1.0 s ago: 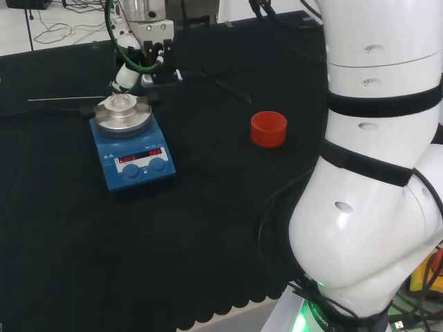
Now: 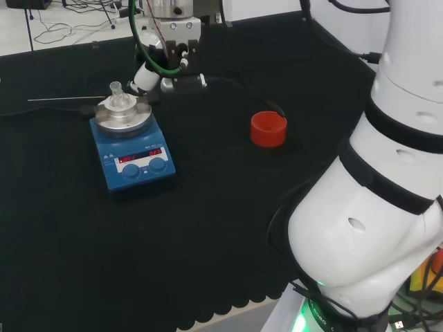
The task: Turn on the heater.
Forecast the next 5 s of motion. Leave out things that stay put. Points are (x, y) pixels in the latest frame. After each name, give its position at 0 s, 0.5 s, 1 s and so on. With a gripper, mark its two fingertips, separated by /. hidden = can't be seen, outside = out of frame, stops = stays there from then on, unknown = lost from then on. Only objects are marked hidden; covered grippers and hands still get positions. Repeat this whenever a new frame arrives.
black two-finger robot gripper: (138, 79)/(170, 86) (141, 93)/(174, 101) (135, 107)/(171, 114) (130, 119)/(168, 124) (126, 132)/(165, 136) (129, 147)/(168, 147) (128, 148)/(168, 148) (126, 146)/(167, 147) (125, 144)/(165, 147) (123, 156)/(165, 159) (124, 163)/(165, 163)

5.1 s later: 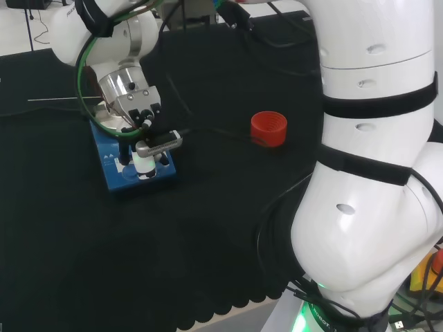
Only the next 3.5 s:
black two-finger robot gripper: (125, 164)/(165, 164) (128, 168)/(167, 166) (128, 169)/(168, 166) (128, 169)/(168, 166) (127, 169)/(167, 166) (122, 167)/(161, 163) (116, 165)/(155, 161) (112, 164)/(150, 158)

